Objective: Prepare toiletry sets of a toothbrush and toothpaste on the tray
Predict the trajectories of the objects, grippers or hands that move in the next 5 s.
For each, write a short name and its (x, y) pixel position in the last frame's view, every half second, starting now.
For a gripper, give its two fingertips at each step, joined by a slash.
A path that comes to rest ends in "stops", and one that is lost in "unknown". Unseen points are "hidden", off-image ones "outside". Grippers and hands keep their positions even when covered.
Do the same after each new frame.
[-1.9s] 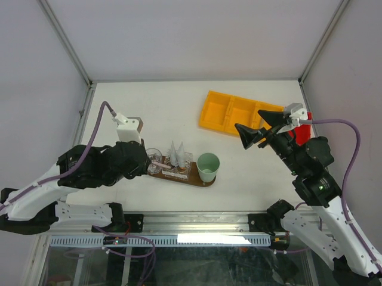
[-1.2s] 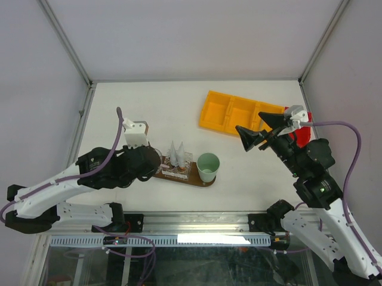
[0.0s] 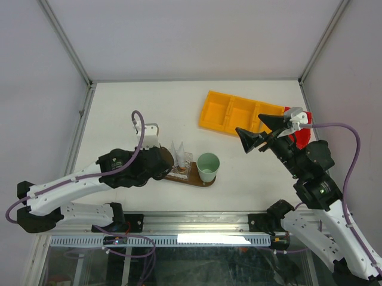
robot's left gripper: (159, 161)/(161, 161) (161, 160)/(162, 160) (163, 159)/(165, 159) (163, 160)/(166, 160) (162, 163)/(166, 163) (158, 159)/(169, 159) (146, 123)/(170, 124) (124, 94)/(152, 92) (127, 90)/(157, 90) (128, 93)/(158, 95) (136, 95)/(165, 97)
robot's right gripper: (237, 127)/(258, 114) (236, 127)/(257, 115) (235, 127)/(256, 115) (235, 127)/(256, 115) (235, 128)/(255, 116) (234, 128)/(254, 116) (230, 134)/(250, 122) (243, 131)/(266, 124) (239, 123)/(262, 121) (256, 115)/(272, 118) (263, 119)/(269, 122)

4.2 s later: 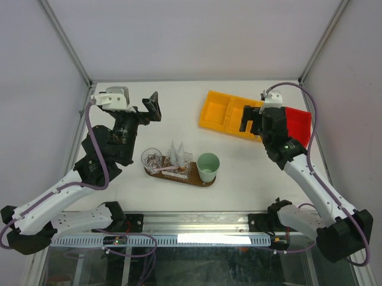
grey toothbrush: hidden (260, 126) (260, 126) (260, 126) (260, 124) (267, 113) (262, 115) (247, 118) (235, 120) (230, 122) hidden
robot's left gripper: (126, 91)/(156, 92) (135, 94)/(164, 97) (136, 94)/(165, 97) (136, 95)/(165, 98) (132, 93)/(160, 95) (132, 92)/(159, 93) (149, 100)/(172, 102) (174, 125)/(189, 128) (197, 132)/(213, 137) (214, 133)/(231, 139) (220, 135)/(229, 139)
robot's right gripper: (243, 118)/(266, 119) (260, 119)/(268, 121) (262, 120)/(268, 123) (257, 126)/(262, 129) (257, 126)/(258, 127) (267, 111)/(268, 112) (260, 116)/(261, 116) (247, 118)/(247, 118) (232, 118)/(232, 119) (226, 121)/(226, 122) (225, 122)/(225, 124)

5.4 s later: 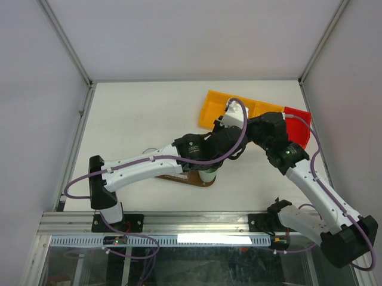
grey toothbrush: hidden hidden (207, 130) (188, 140) (175, 159) (169, 171) (167, 170) (167, 170) hidden hidden hidden
robot's left gripper: (224, 133)/(229, 135) (224, 135)/(225, 135) (205, 136)/(206, 137) (178, 149)/(179, 149) (161, 166)/(162, 166) (157, 176)/(158, 177) (162, 173)/(163, 173) (164, 173)/(165, 174) (168, 174)/(170, 175) (169, 172)/(170, 172) (169, 171)/(170, 171)
robot's right gripper: (226, 122)/(226, 123) (227, 118)/(229, 130) (242, 118)/(256, 126) (219, 155)/(231, 143) (220, 152)/(235, 141) (226, 147)/(242, 137) (231, 144)/(249, 135) stops

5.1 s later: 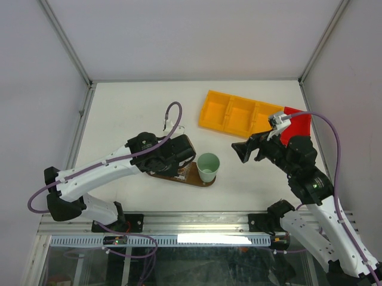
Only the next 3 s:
robot's left gripper: (170, 171)/(171, 172) (171, 172)/(173, 172) (173, 173)/(175, 173) (172, 173)/(176, 174) (168, 172)/(181, 175) (166, 167)/(184, 171) (168, 144)/(193, 150)

